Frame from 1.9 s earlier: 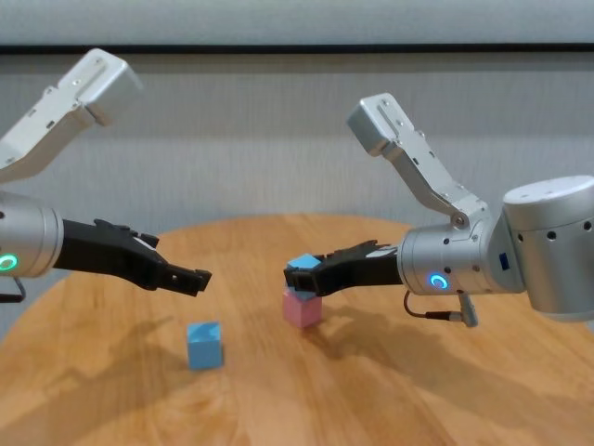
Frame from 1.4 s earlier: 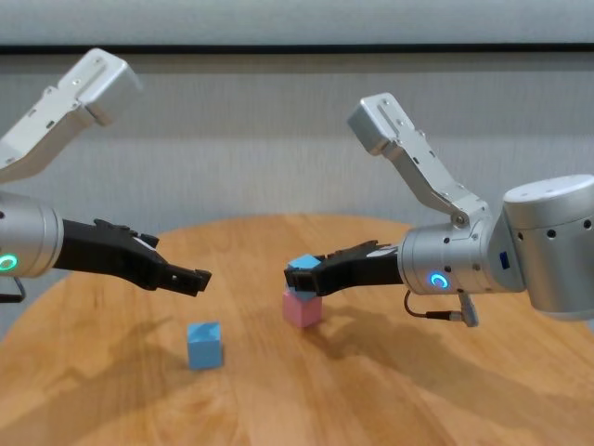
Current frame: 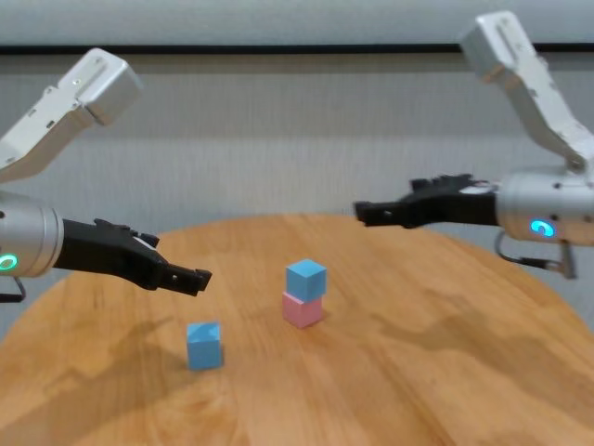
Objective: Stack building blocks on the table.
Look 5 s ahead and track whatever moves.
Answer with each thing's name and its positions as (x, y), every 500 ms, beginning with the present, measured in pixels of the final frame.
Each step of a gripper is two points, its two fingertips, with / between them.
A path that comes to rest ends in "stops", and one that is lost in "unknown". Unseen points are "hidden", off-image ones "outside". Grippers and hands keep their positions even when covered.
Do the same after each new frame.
left gripper: (196, 287)/(206, 279) (201, 295)/(213, 287) (207, 303)/(220, 295) (213, 311)/(227, 303) (217, 331)/(232, 324) (221, 350)/(236, 342) (224, 359)/(238, 352) (224, 362)/(238, 355) (223, 367)/(236, 361) (221, 366)/(231, 359) (221, 362)/(228, 354)
right gripper: (366, 216)/(356, 210) (381, 224)/(372, 217) (397, 231)/(388, 224) (413, 238)/(404, 230) stops

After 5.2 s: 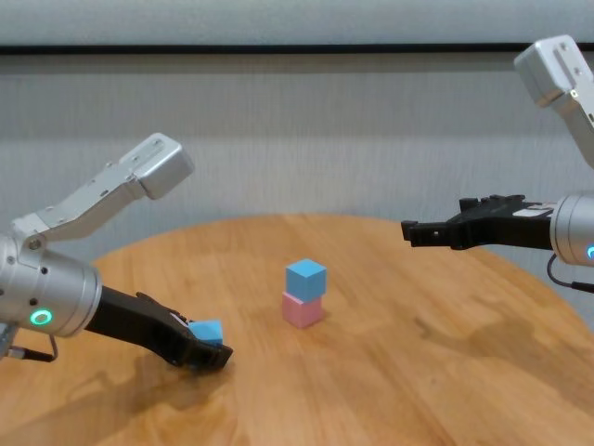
blue cube: (206, 344) (207, 328) (259, 249) (298, 229) (308, 231) (310, 235) (311, 239) (312, 243) (313, 246) (311, 249) (310, 252)
left gripper: (221, 361)/(228, 353) (219, 344)/(229, 338) (271, 264)/(281, 260) (313, 244)/(319, 239) (325, 245)/(330, 240) (327, 248)/(331, 244) (328, 252)/(332, 247) (330, 255)/(333, 250) (331, 257)/(334, 252) (329, 260)/(332, 255) (328, 263)/(331, 258)

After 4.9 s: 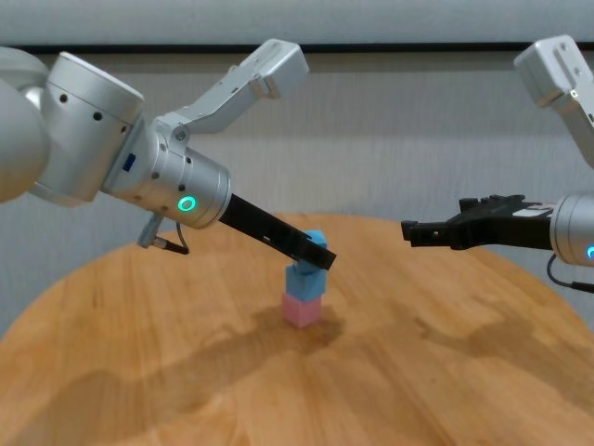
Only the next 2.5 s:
left gripper: (328, 262)/(330, 257) (330, 265)/(331, 259) (332, 250)/(334, 244) (292, 233)/(296, 229) (243, 232)/(248, 228) (227, 247)/(233, 242)

